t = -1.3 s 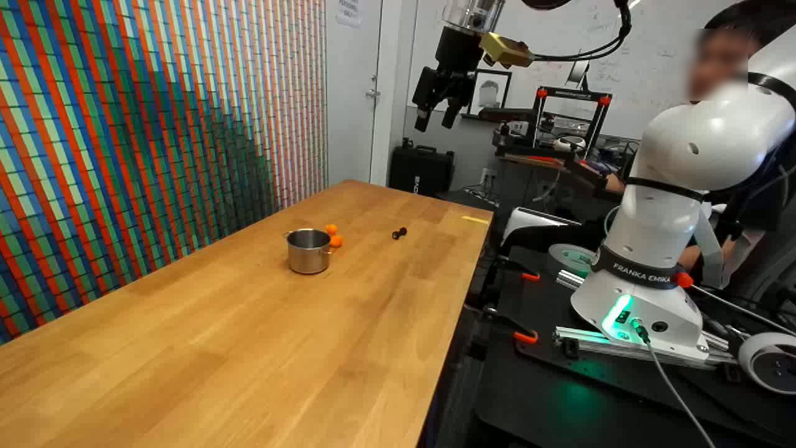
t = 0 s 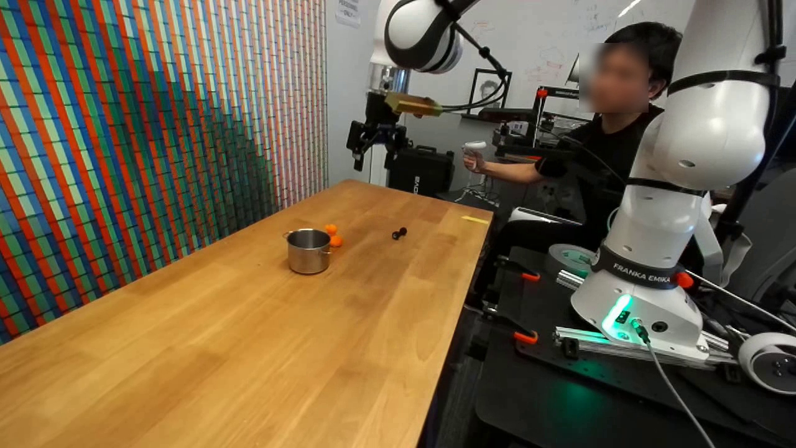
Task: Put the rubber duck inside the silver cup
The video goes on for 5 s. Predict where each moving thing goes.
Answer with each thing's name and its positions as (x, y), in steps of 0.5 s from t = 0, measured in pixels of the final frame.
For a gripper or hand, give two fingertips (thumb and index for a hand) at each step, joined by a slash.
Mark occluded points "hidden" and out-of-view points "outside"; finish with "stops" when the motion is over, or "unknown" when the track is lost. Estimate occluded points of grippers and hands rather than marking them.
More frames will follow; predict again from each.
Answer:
orange rubber duck: (333, 236) (333, 236) (333, 236) (334, 237) (338, 238) (341, 239) (345, 238) (355, 237) (349, 226) (319, 202) (306, 198)
human hand: (473, 152)/(464, 158) (460, 162)/(453, 166) (462, 168)/(453, 170) (469, 171)/(460, 173) (478, 172)/(468, 176) (488, 174)/(478, 179) (490, 176)/(480, 180) (489, 176)/(479, 180) (490, 148)/(479, 152) (488, 141)/(477, 147) (485, 148)/(473, 154)
gripper: (387, 168)/(359, 170) (350, 210)/(323, 215) (338, 230)/(311, 237) (343, 237)/(322, 244) (340, 239)/(332, 241) (355, 240)/(333, 244) (362, 236)/(343, 239) (363, 236)/(354, 237) (360, 229)/(351, 229) (328, 199)/(319, 198) (315, 199)/(304, 198)

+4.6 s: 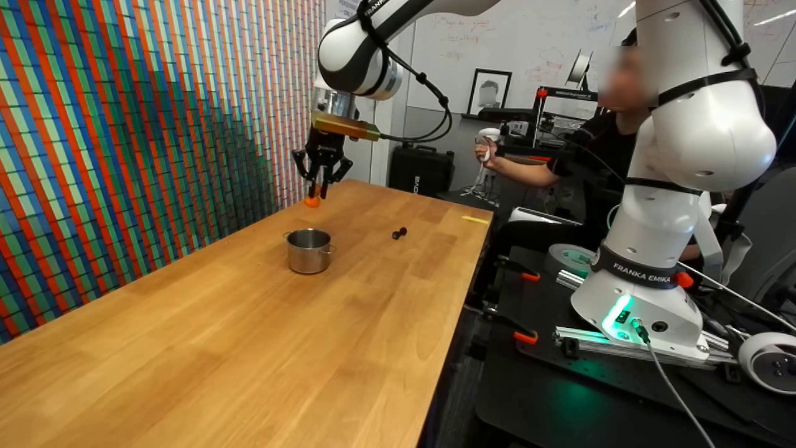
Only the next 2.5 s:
orange rubber duck: (312, 197) (305, 198) (309, 206) (312, 252) stops
human hand: (488, 141)/(476, 147) (485, 149)/(473, 156) (485, 150)/(474, 157) (488, 138)/(477, 140) (500, 112)/(489, 119) (502, 93)/(493, 97)
gripper: (323, 198)/(313, 197) (315, 199)/(305, 198) (321, 199)/(308, 198) (332, 195)/(297, 192) (327, 176)/(288, 171) (312, 129)/(277, 118)

